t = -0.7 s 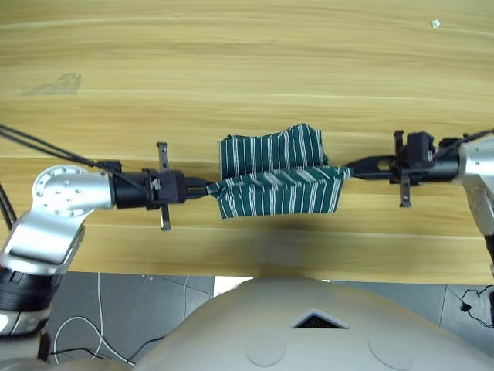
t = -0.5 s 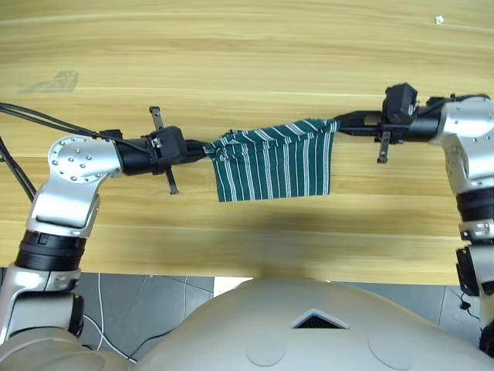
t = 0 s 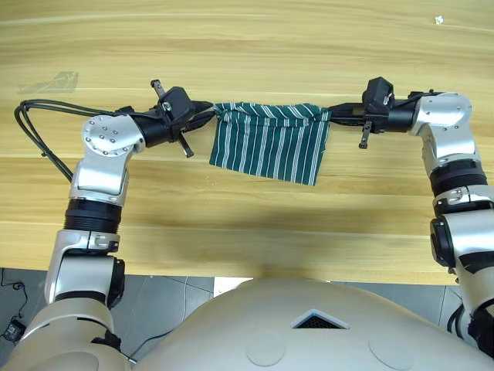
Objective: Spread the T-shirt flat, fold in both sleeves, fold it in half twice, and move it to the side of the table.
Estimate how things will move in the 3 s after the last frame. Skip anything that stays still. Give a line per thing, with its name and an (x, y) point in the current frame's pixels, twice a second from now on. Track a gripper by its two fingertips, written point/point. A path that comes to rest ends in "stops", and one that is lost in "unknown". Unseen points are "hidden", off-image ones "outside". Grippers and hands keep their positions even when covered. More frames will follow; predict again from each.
green striped T-shirt: (270, 141) (270, 137) (270, 135) (312, 125) (394, 126) (438, 133) (438, 133)
left gripper: (214, 104)/(215, 113) (167, 64)/(194, 81) (141, 32)/(181, 39) (124, 26)/(169, 27) (125, 42)/(169, 43) (143, 47)/(187, 49) (148, 29)/(196, 35)
right gripper: (325, 111)/(325, 117) (367, 76)/(350, 99) (292, 77)/(285, 107) (318, 70)/(309, 101) (432, 77)/(407, 102) (481, 70)/(445, 86) (430, 0)/(381, 8)

